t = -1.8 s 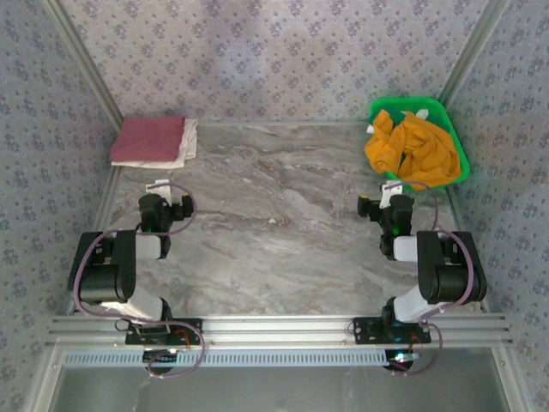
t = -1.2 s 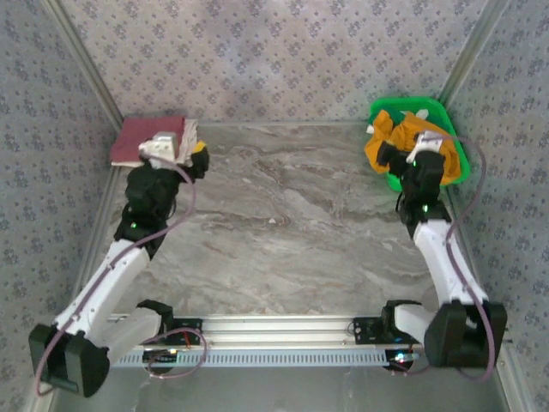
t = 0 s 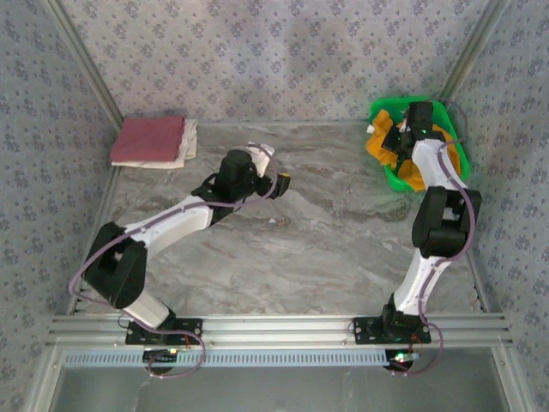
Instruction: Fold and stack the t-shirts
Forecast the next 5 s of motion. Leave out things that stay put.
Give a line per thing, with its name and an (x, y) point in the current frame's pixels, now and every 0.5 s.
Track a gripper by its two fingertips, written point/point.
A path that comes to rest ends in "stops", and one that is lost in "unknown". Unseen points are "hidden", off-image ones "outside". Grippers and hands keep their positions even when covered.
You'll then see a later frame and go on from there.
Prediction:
orange printed t-shirt: (414, 152) (383, 155) (336, 168) (323, 177) (318, 180) (319, 184) (319, 184) (315, 183) (303, 181) (277, 186) (228, 202)
robot's left gripper: (264, 164)/(287, 176) (240, 142)/(266, 155) (219, 160)/(245, 167) (244, 179)/(266, 189) (213, 176)/(238, 184) (199, 191)/(225, 193) (219, 183)/(240, 183) (233, 180)/(234, 180) (216, 161)/(216, 161) (179, 148)/(179, 148) (151, 145)/(151, 145)
robot's right gripper: (391, 143)/(392, 143) (379, 92)/(381, 92) (295, 109)/(296, 108) (296, 128)/(297, 128) (235, 145)/(242, 145) (273, 184)/(286, 180) (260, 243)/(272, 232) (273, 230)/(275, 228) (288, 195)/(288, 195) (325, 157)/(325, 157) (393, 132)/(394, 132)

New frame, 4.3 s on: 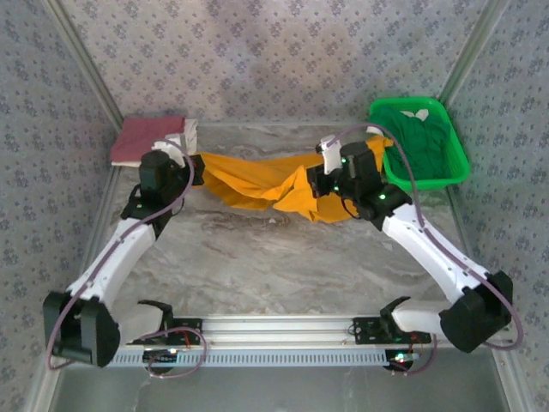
orange printed t-shirt: (296, 180) (248, 196) (210, 214) (188, 236) (210, 223) (230, 211) (241, 205) (251, 201) (255, 200) stops
robot's left gripper: (199, 156)/(199, 156) (160, 144)/(160, 144) (141, 138)/(141, 138) (190, 155)/(190, 155) (227, 122)/(227, 122) (194, 122)/(194, 122) (166, 129)/(166, 129) (170, 138)/(170, 138) (173, 151)/(173, 151) (161, 156)/(161, 156) (163, 162)/(163, 162)
robot's right gripper: (307, 171)/(308, 170) (364, 138)/(365, 137) (427, 114)/(428, 114) (280, 218)/(288, 211) (254, 230)/(263, 220) (239, 251)/(247, 239) (264, 225)/(269, 221) (319, 186)/(326, 185) (241, 231)/(249, 224) (246, 235)/(255, 229) (292, 218)/(301, 215)

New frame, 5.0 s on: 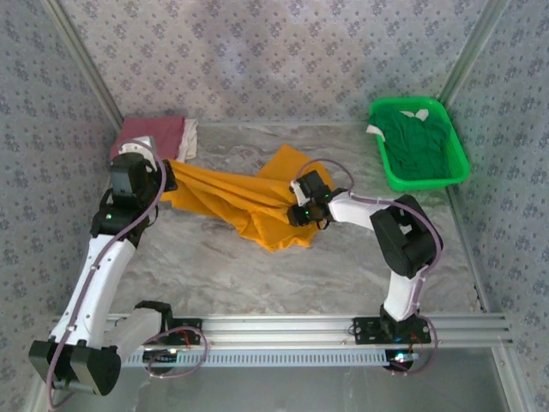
orange printed t-shirt: (259, 199) (262, 201) (262, 201) (262, 199) (261, 196) (260, 192) (261, 193) (273, 207) (284, 221) (288, 224) (288, 220)
robot's left gripper: (163, 162)/(163, 162) (173, 174)/(173, 174) (173, 176)/(173, 176) (169, 175)/(169, 175) (153, 159)/(153, 159) (136, 142)/(136, 142) (169, 97)/(169, 97) (175, 138)/(187, 138) (199, 191)/(205, 189) (210, 183)/(214, 181) (227, 164)/(231, 162)
robot's right gripper: (293, 218)/(302, 215) (281, 222)/(292, 216) (274, 239)/(281, 235) (291, 211)/(292, 211) (321, 177)/(322, 176) (381, 147)/(382, 146) (364, 98)/(366, 97) (333, 108)/(350, 107) (319, 157)/(321, 157) (318, 156)/(318, 156) (334, 159)/(334, 159)

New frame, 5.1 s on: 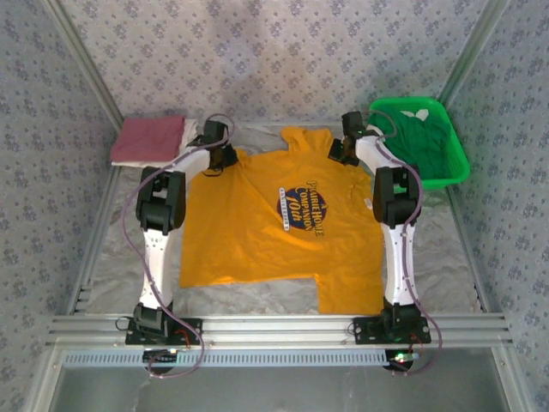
orange printed t-shirt: (288, 219) (288, 219) (288, 218) (288, 212) (288, 205) (287, 200) stops
robot's left gripper: (229, 161)/(232, 159) (212, 176)/(215, 175) (214, 178)/(216, 177) (214, 165)/(217, 164) (217, 154)/(219, 153) (208, 149)/(212, 147) (173, 187)/(186, 180) (171, 254)/(184, 245) (177, 256)/(188, 249) (176, 261)/(187, 254) (179, 261)/(186, 257)
robot's right gripper: (337, 158)/(338, 158) (336, 155)/(336, 155) (318, 149)/(319, 149) (329, 151)/(329, 152) (342, 142)/(343, 143) (337, 133)/(338, 134) (341, 160)/(353, 162) (342, 208)/(356, 210) (344, 213)/(358, 215) (346, 214)/(360, 216) (347, 215)/(362, 218)

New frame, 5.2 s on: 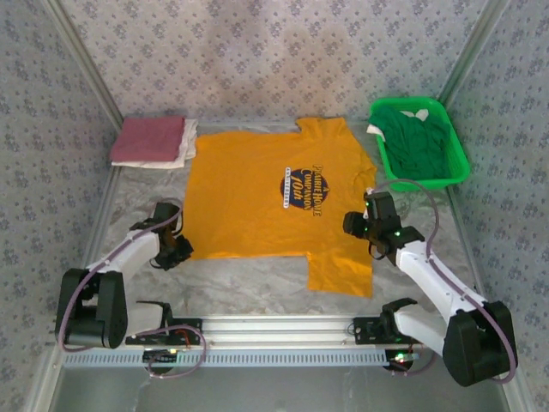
orange printed t-shirt: (286, 199) (286, 199) (286, 199) (286, 199) (286, 199) (286, 199) (287, 201) (287, 199) (285, 190) (284, 182) (283, 177)
robot's left gripper: (181, 259)/(184, 258) (182, 252)/(182, 252) (182, 250)/(182, 250) (182, 248)/(182, 248) (182, 245)/(182, 245) (187, 243)/(187, 243) (186, 240)/(186, 240) (182, 246)/(182, 246) (181, 222)/(181, 222) (181, 205)/(181, 205) (183, 193)/(183, 193)
robot's right gripper: (349, 220)/(363, 223) (358, 260)/(373, 266) (358, 282)/(373, 291) (352, 285)/(366, 293) (360, 282)/(374, 295) (363, 287)/(373, 300) (369, 289)/(370, 289) (368, 261)/(368, 261) (366, 219)/(367, 219) (359, 196)/(359, 197) (357, 188)/(358, 189)

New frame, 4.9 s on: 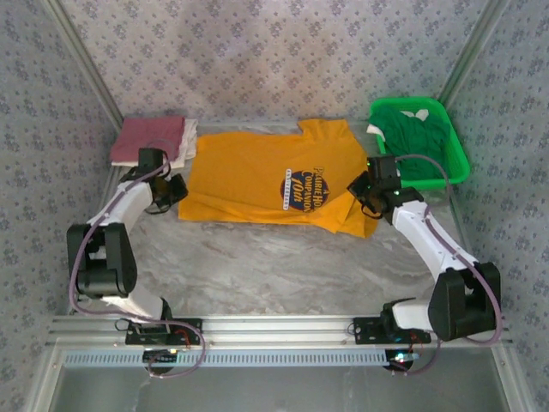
robot's left gripper: (182, 195)/(182, 195) (186, 186)/(186, 186) (181, 183)/(190, 178) (199, 204)/(206, 201) (202, 208)/(208, 204) (196, 231)/(202, 226) stops
robot's right gripper: (357, 188)/(358, 189) (357, 181)/(358, 181) (358, 158)/(365, 166) (338, 194)/(347, 201) (335, 197)/(344, 204) (339, 207)/(347, 214) (335, 213)/(342, 219) (332, 214)/(337, 219) (334, 207)/(335, 207) (322, 177)/(323, 177) (299, 160)/(304, 162)

